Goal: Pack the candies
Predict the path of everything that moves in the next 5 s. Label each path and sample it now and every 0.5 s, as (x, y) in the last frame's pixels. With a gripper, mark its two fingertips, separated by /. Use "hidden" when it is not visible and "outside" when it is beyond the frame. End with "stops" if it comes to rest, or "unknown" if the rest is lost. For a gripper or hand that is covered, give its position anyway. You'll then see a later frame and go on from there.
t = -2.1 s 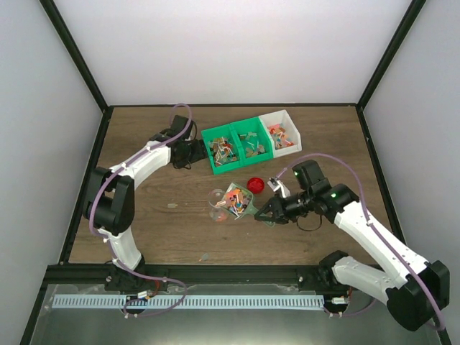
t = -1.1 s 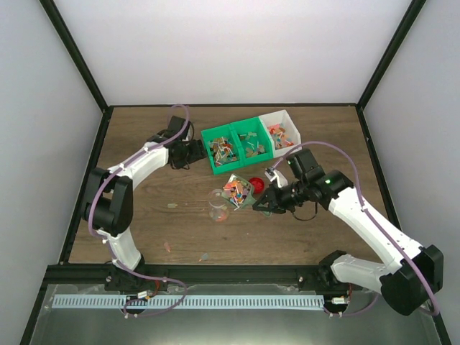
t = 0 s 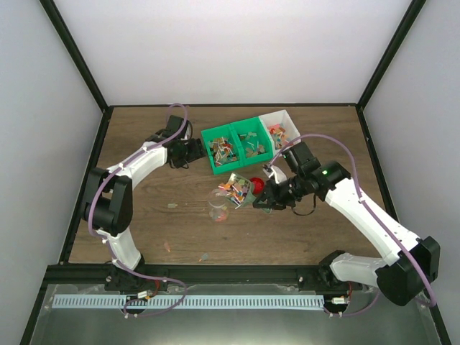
dark lollipop: hidden hidden hidden (231, 193) (229, 191) (218, 184) (203, 175) (197, 167) (203, 166) stops

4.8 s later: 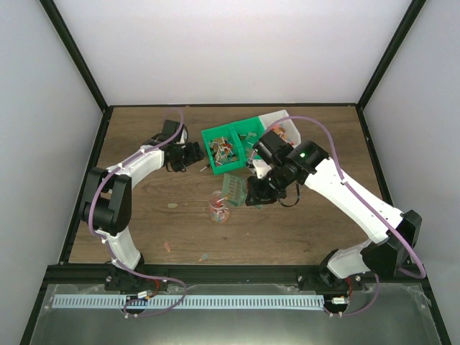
translucent green scoop: (239, 192) (237, 189) (231, 183) (235, 150) (235, 143) (229, 142) stops
robot's left gripper: (188, 163)/(204, 155) (187, 162)/(204, 154) (186, 162)/(203, 154) (188, 145)/(205, 136) (191, 147)/(203, 133) (213, 129)/(216, 121) (218, 131)/(218, 130) stops
robot's right gripper: (247, 203)/(250, 203) (246, 201)/(249, 201) (242, 202)/(245, 202) (240, 156)/(242, 157) (242, 155)/(244, 156) (239, 156)/(240, 157) (238, 156)/(239, 157) (237, 154)/(239, 157) (246, 151)/(249, 154) (246, 156)/(249, 159) (248, 162)/(249, 163)

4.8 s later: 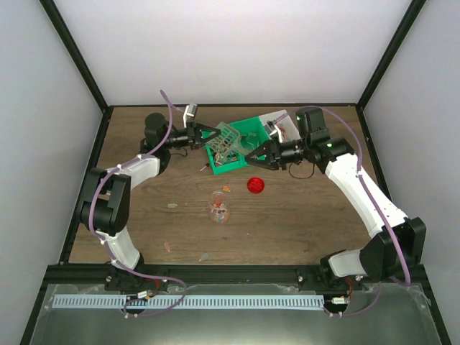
translucent green scoop: (229, 143) (228, 142) (234, 146) (240, 161) (233, 159) (234, 158) (232, 155) (229, 150) (231, 152) (233, 157) (235, 159)
robot's left gripper: (220, 132)/(220, 132) (220, 134)/(221, 129) (194, 133)/(205, 126) (186, 139)/(201, 134) (188, 142)/(204, 138) (190, 138)/(205, 135) (192, 140)/(207, 138) (195, 130)/(210, 127) (209, 138)/(211, 137) (213, 142)/(214, 141) (212, 145)/(214, 144)
robot's right gripper: (246, 159)/(248, 161) (248, 163)/(249, 164) (246, 157)/(247, 159) (243, 166)/(244, 168) (240, 157)/(241, 159) (235, 154)/(236, 156) (230, 156)/(231, 158) (232, 157)/(233, 158) (234, 159)/(234, 161) (238, 159)/(239, 161) (240, 160)/(241, 162)

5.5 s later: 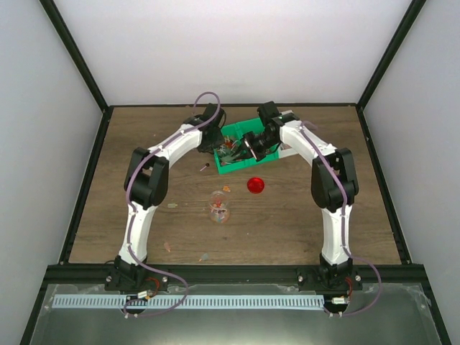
robot's right gripper: (234, 158)/(235, 159) (233, 153)/(234, 155) (235, 152)/(236, 154) (234, 153)/(235, 155) (231, 158)/(232, 160) (238, 156)/(240, 158) (232, 157)/(233, 159) (234, 159)/(235, 160) (235, 157)/(235, 159) (237, 163)/(237, 164) (239, 169)/(240, 170)

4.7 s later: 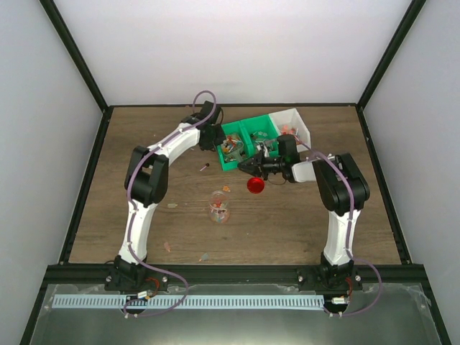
translucent green scoop: (236, 152) (236, 150) (235, 149) (249, 145) (253, 146) (253, 149) (255, 164) (259, 181) (262, 188) (252, 190) (247, 193)
robot's left gripper: (216, 142)/(219, 141) (210, 148)/(217, 144) (206, 133)/(214, 128) (203, 136)/(210, 132) (204, 139)/(210, 136) (197, 146)/(212, 138) (185, 152)/(204, 142) (181, 167)/(200, 157) (181, 177)/(200, 168) stops
robot's right gripper: (238, 166)/(239, 167) (242, 166)/(242, 167) (244, 167)/(244, 168) (253, 168)/(254, 169) (263, 168)/(263, 169) (264, 174)/(265, 175) (269, 189)/(269, 190) (273, 211)/(273, 212) (276, 219)/(276, 220) (268, 217)/(269, 218) (259, 222)/(260, 223)

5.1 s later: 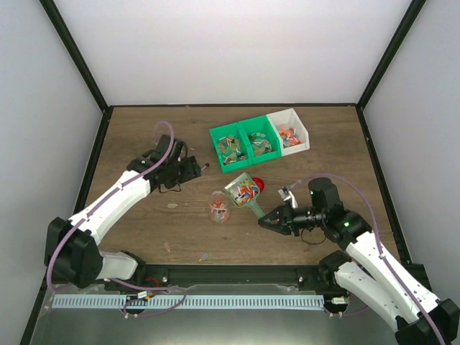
translucent green scoop: (246, 195) (247, 195) (239, 204) (240, 203) (238, 204) (240, 202) (240, 202) (239, 203) (237, 204) (237, 205) (239, 201)
orange lollipop: hidden hidden hidden hidden hidden hidden hidden hidden (215, 203) (197, 220) (179, 240)
robot's left gripper: (181, 177)/(201, 169) (179, 175)/(198, 167) (178, 177)/(197, 169) (178, 178)/(197, 170) (179, 179)/(197, 172) (178, 186)/(196, 179) (177, 190)/(195, 183) (179, 188)/(197, 181) (179, 189)/(197, 182) stops
robot's right gripper: (259, 222)/(260, 223) (260, 221)/(261, 222) (254, 230)/(255, 231) (253, 227)/(255, 228) stops

